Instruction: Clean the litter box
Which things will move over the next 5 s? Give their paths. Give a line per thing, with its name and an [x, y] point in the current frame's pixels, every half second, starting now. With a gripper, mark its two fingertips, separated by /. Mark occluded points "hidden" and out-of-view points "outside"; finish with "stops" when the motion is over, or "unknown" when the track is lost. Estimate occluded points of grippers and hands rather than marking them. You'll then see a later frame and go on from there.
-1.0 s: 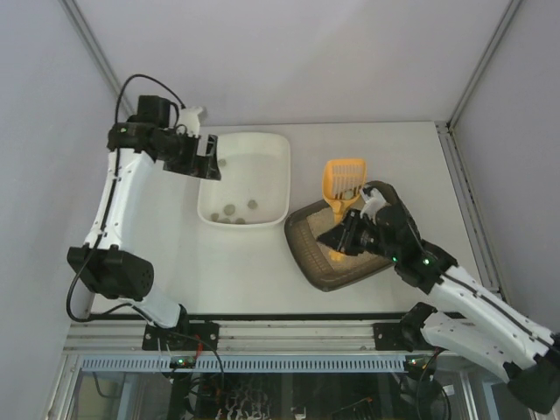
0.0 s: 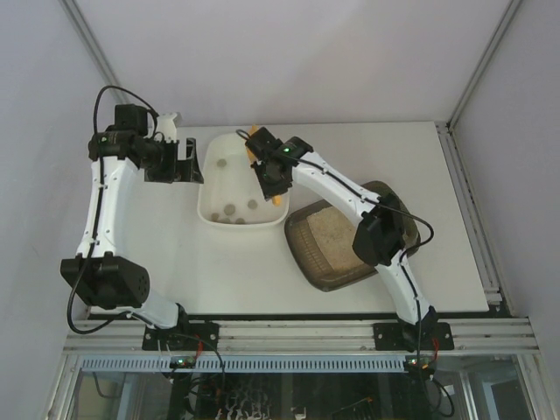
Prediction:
orange slotted litter scoop: [261, 157] [264, 168] [265, 175] [315, 184] [373, 218] [369, 227] [365, 223] [367, 228] [365, 228] stops
robot's left gripper: [173, 180]/[202, 180] [173, 183]/[201, 182] [172, 185]/[201, 185] [185, 179]/[211, 183] [202, 172]/[227, 177] [203, 180]/[227, 186] [204, 182]/[227, 189] [205, 185]/[228, 192] stops
robot's right gripper: [269, 198]/[273, 197] [286, 202]/[289, 199] [288, 209]/[292, 207] [307, 216]/[311, 216] [334, 249]/[336, 251] [326, 240]/[326, 243] [325, 225]/[324, 228] [336, 213]/[333, 228] [316, 203]/[319, 230] [312, 219]/[324, 245] [311, 216]/[334, 236]

